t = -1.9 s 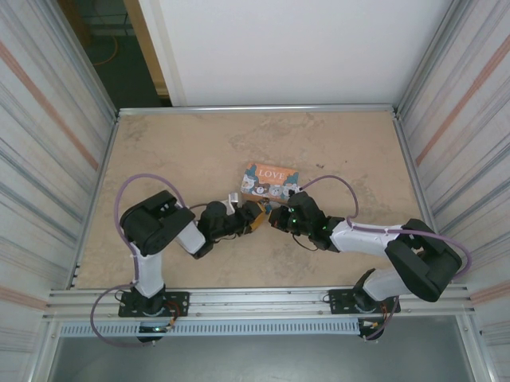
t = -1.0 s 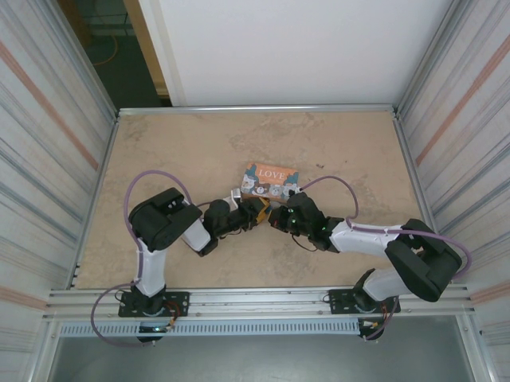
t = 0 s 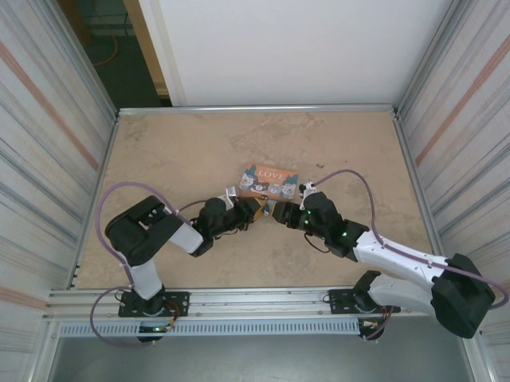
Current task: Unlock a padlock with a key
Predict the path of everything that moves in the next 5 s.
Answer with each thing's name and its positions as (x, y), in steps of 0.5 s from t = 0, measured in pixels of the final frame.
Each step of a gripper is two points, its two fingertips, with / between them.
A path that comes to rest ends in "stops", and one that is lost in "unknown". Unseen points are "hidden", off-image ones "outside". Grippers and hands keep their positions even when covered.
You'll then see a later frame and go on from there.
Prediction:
orange LOVE tin box: (268, 185) (266, 189) (263, 193) stops
small blue padlock: (265, 207) (262, 210) (258, 215) (255, 217) (254, 217) (253, 217) (252, 218) (252, 218) stops
small silver key: (266, 214) (263, 217) (258, 222) (256, 223) hidden hidden hidden hidden hidden hidden hidden
robot's left gripper: (265, 205)/(265, 203) (261, 207)/(261, 206) (256, 212)/(257, 211) (254, 215)/(255, 213) (254, 215)/(254, 213) (254, 216)/(254, 214) (253, 217)/(253, 215) (253, 217)/(253, 215) stops
robot's right gripper: (274, 207)/(283, 209) (269, 208)/(290, 199) (266, 223)/(283, 196) (265, 233)/(274, 205) (262, 237)/(264, 215) (256, 230)/(257, 217) (255, 224)/(255, 219) (255, 223)/(255, 221) (255, 221)/(255, 221) stops

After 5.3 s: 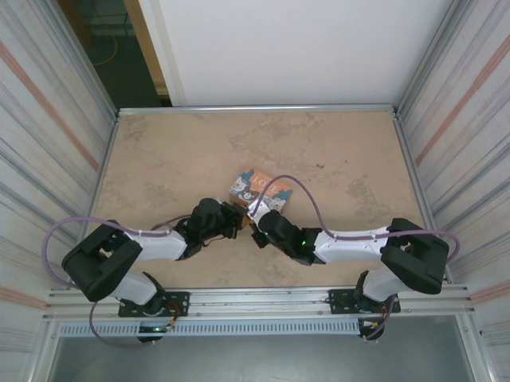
orange LOVE tin box: (261, 193) (261, 193) (261, 194) (265, 196) (272, 198) stops
small blue padlock: (251, 214) (252, 215) (254, 215) (264, 217) (279, 218) (287, 219) (288, 220) (286, 224) stops
robot's left gripper: (251, 213)/(251, 211) (252, 214)/(252, 212) (252, 214)/(252, 213) (252, 218)/(254, 206) (235, 208)/(241, 195) (219, 197)/(230, 187) (218, 198)/(230, 189) (219, 199)/(232, 190) (215, 197)/(229, 187) (238, 198)/(251, 190) (247, 208)/(258, 201)
robot's right gripper: (253, 218)/(253, 218) (254, 219)/(254, 219) (255, 219)/(255, 219) (262, 212)/(262, 212) (277, 218)/(277, 218) (290, 222)/(290, 222) (293, 223)/(293, 223) (292, 226)/(296, 228) (293, 224)/(303, 228) (287, 215)/(305, 223) (282, 209)/(301, 215)

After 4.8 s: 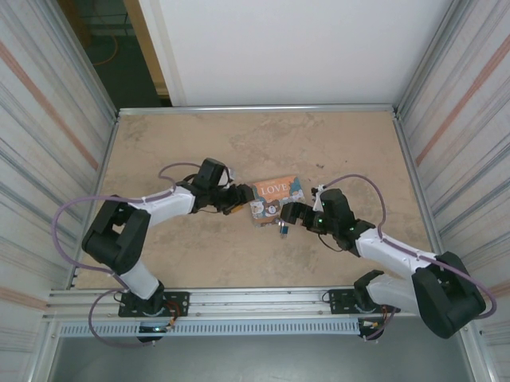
robot's left gripper: (244, 205)/(255, 198) (250, 209)/(260, 203) (251, 210)/(261, 204) (249, 210)/(259, 204) (249, 210)/(259, 203) (248, 209)/(259, 203) (247, 210)/(258, 204) (246, 210)/(257, 204) (246, 210)/(256, 204) (245, 211)/(255, 205) (248, 215)/(258, 209)
robot's right gripper: (282, 210)/(300, 217) (280, 202)/(300, 205) (283, 197)/(303, 197) (287, 208)/(302, 208) (284, 213)/(295, 213) (279, 217)/(289, 216) (276, 215)/(284, 214) (277, 216)/(283, 215) (280, 218)/(281, 218) (282, 216)/(282, 216) (286, 212)/(286, 212)

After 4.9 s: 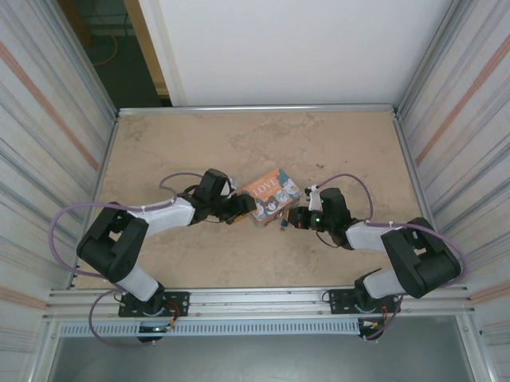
small blue padlock: (284, 221) (283, 218) (282, 215) (282, 211) (286, 206) (292, 199) (299, 203) (300, 210) (298, 230) (296, 242) (294, 253)
small silver key: (283, 228) (280, 225) (278, 222) (278, 218) (282, 212) (289, 205) (296, 209) (297, 217) (297, 237) (295, 250) (294, 261)
robot's left gripper: (247, 214)/(257, 208) (249, 215)/(259, 209) (249, 215)/(259, 209) (249, 215)/(259, 209) (249, 216)/(259, 209) (248, 216)/(259, 209) (240, 201)/(252, 195) (211, 192)/(225, 186) (193, 194)/(209, 186) (188, 196)/(204, 188) (188, 198)/(204, 190)
robot's right gripper: (286, 214)/(286, 214) (284, 212)/(284, 212) (284, 209)/(284, 209) (284, 204)/(284, 204) (288, 198)/(288, 198) (297, 191)/(297, 191) (304, 195)/(304, 195) (303, 203)/(303, 203) (300, 222)/(300, 222) (296, 235)/(296, 235) (294, 246)/(294, 246)

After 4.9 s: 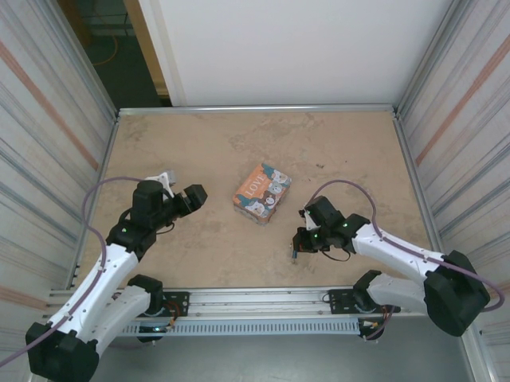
robot's left gripper: (188, 198)/(204, 190) (188, 198)/(204, 190) (188, 199)/(204, 190) (188, 199)/(204, 190) (185, 198)/(201, 189) (174, 192)/(191, 182) (146, 178)/(170, 166) (125, 172)/(153, 160) (122, 188)/(151, 177) (132, 194)/(160, 184) (142, 185)/(170, 179)
robot's right gripper: (294, 246)/(294, 246) (290, 248)/(290, 248) (287, 248)/(287, 248) (286, 248)/(287, 248) (285, 245)/(291, 245) (286, 236)/(296, 235) (304, 208)/(321, 208) (336, 179)/(363, 185) (346, 185)/(372, 192) (346, 181)/(372, 187) (348, 179)/(374, 184)

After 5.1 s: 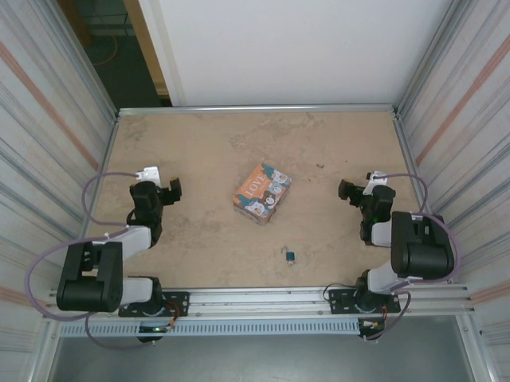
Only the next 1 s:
robot's right gripper: (347, 179)/(372, 184) (341, 172)/(367, 175) (341, 173)/(367, 176)

